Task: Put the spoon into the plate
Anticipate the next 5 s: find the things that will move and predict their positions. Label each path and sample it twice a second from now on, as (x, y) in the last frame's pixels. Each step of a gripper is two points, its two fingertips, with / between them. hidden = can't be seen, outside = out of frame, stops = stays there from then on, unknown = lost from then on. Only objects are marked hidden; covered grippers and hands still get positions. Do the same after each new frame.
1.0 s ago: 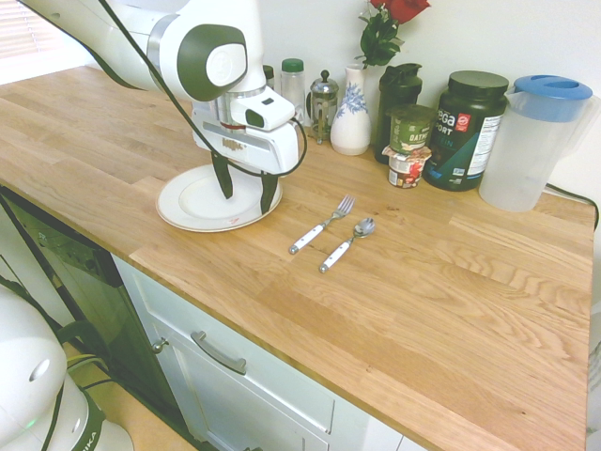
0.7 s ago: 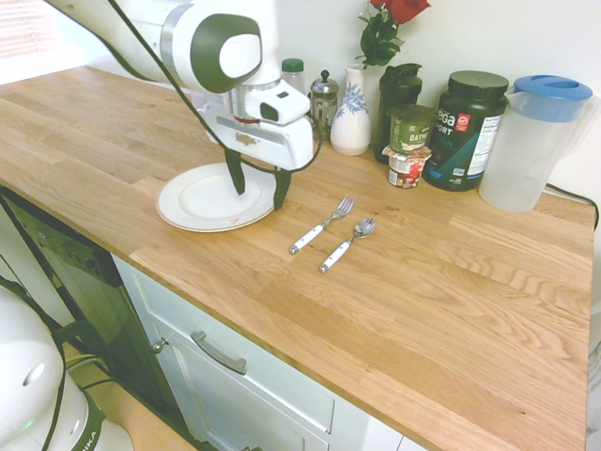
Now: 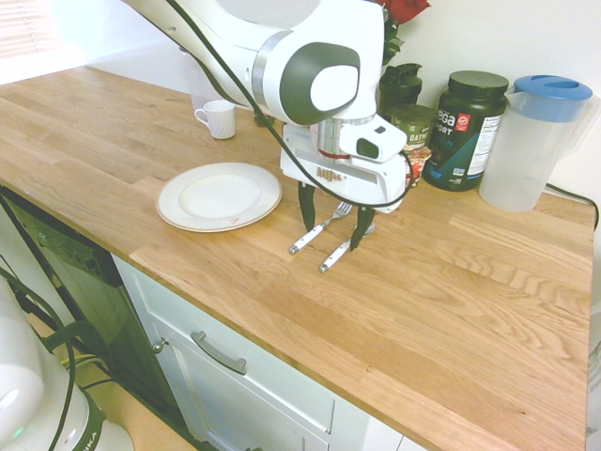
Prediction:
white-handled spoon: (347, 244) (347, 244) (347, 244) (348, 245) (350, 241) (333, 190) (254, 162) (214, 182) (206, 193) (209, 195) (210, 195)
robot gripper: (310, 231)/(351, 250) (314, 247)/(356, 266) (327, 252)/(355, 266) (336, 252)/(345, 257) (338, 249)/(346, 252) (323, 194)/(331, 199) (244, 167)/(252, 171) (205, 188)/(213, 191) (197, 197)/(205, 201) (198, 200)/(208, 203) (198, 197)/(212, 201)

